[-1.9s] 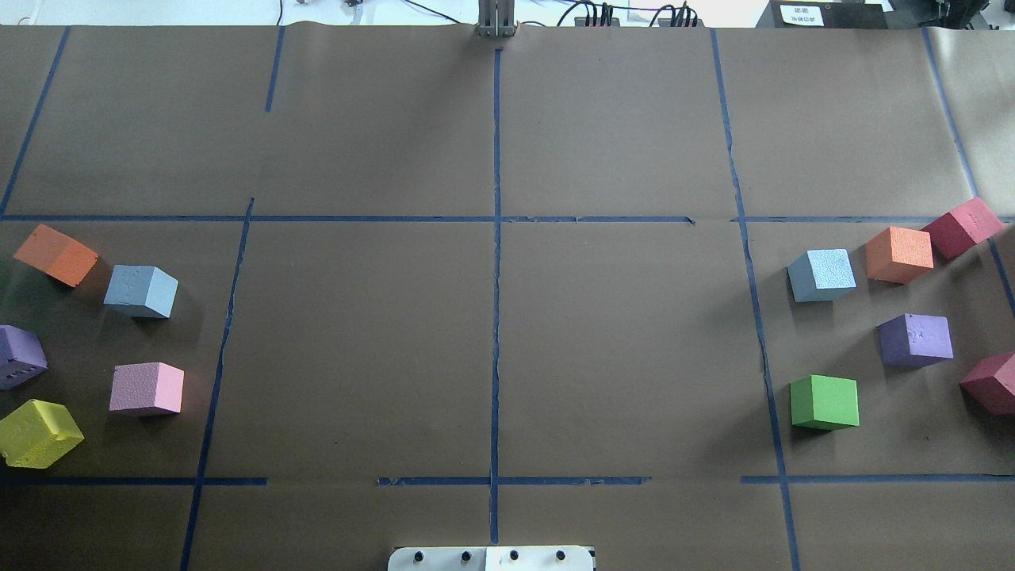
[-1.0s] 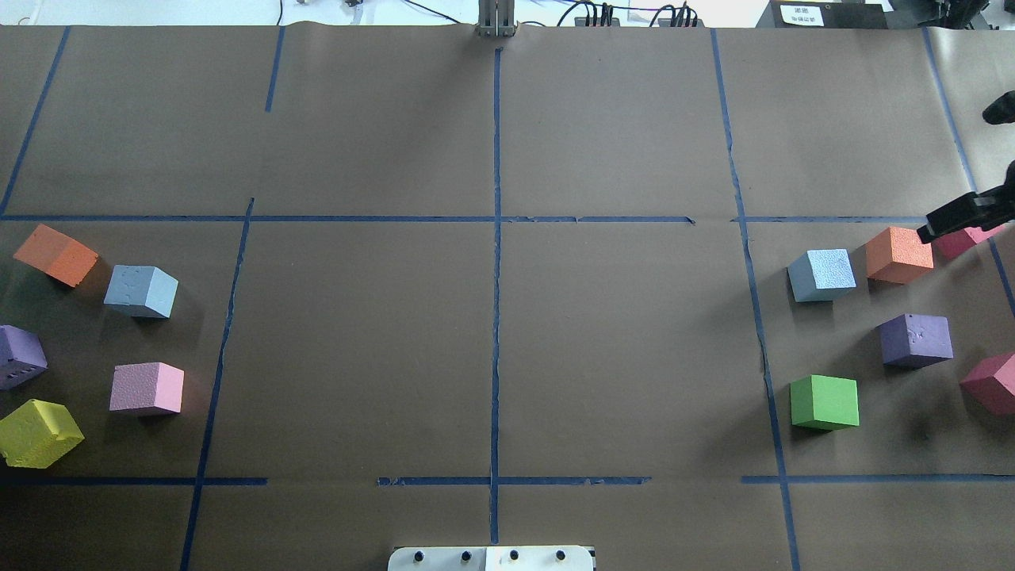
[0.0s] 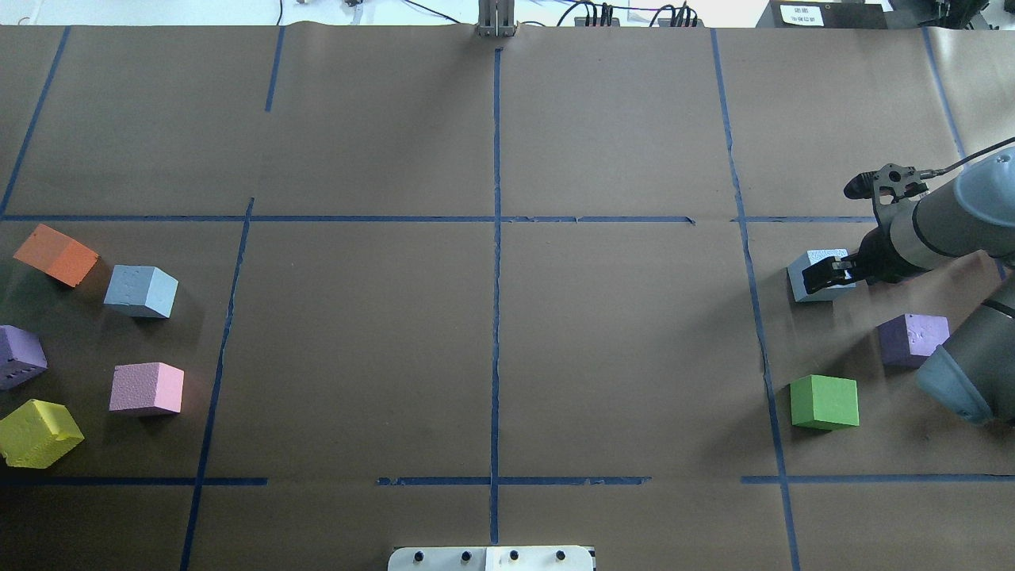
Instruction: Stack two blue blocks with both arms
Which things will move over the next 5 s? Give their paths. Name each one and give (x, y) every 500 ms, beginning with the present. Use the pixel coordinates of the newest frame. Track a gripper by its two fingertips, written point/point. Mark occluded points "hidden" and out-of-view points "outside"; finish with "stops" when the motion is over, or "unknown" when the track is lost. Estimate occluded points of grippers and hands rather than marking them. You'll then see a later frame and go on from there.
light blue block: (822, 274) (806, 267) (755, 262) (632, 262) (509, 262) (490, 263) stops
robot's left gripper: outside outside outside outside outside outside outside outside outside outside (11, 234)/(66, 243)
robot's right gripper: (805, 287)/(860, 279) (787, 288)/(826, 282) (724, 263)/(757, 259) (524, 242)/(560, 245) (474, 266)/(509, 269) (458, 265)/(511, 268) (485, 213)/(545, 217) (714, 134)/(775, 124) (989, 174)/outside outside outside

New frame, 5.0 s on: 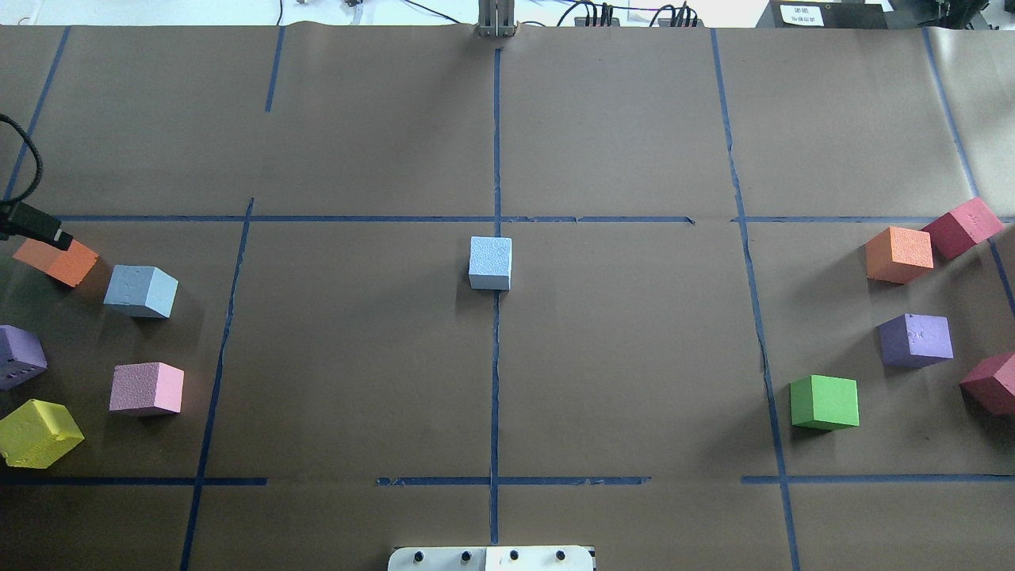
light blue block: (141, 292) (141, 292) (141, 292) (141, 292) (196, 268) (346, 238) (460, 248) (485, 248) stops
robot's left gripper: (9, 233)/(64, 243) (83, 271)/(139, 276) (101, 291)/(157, 297) (123, 295)/(166, 301) (178, 267)/(213, 272) (319, 228)/(360, 229) (447, 254)/(487, 254) (468, 256)/(507, 256) (471, 254)/(512, 254) (451, 220)/(515, 219) (270, 166)/(334, 179)

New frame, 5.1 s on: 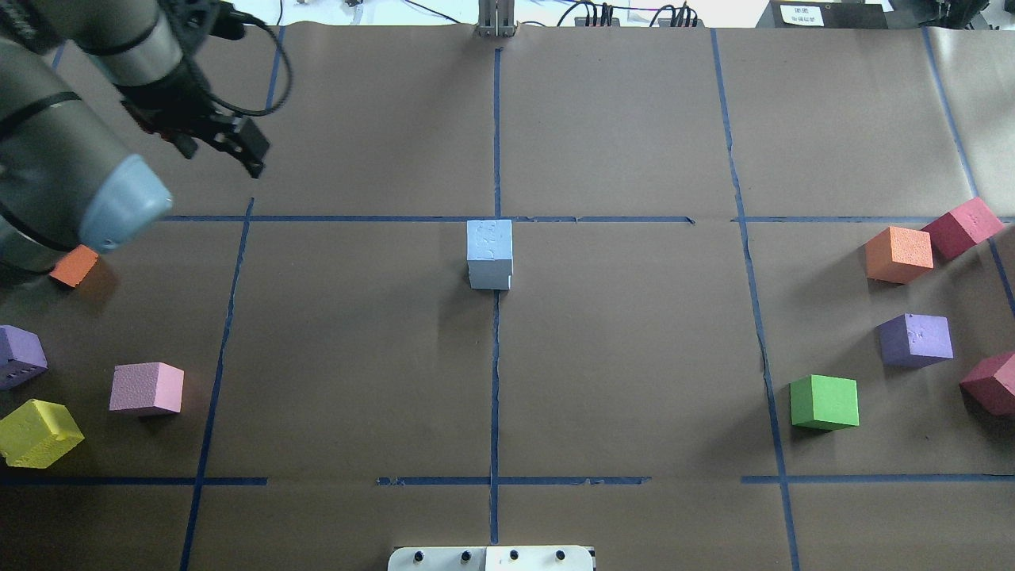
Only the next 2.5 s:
robot's left gripper: (196, 153)/(257, 171) outside outside outside outside outside

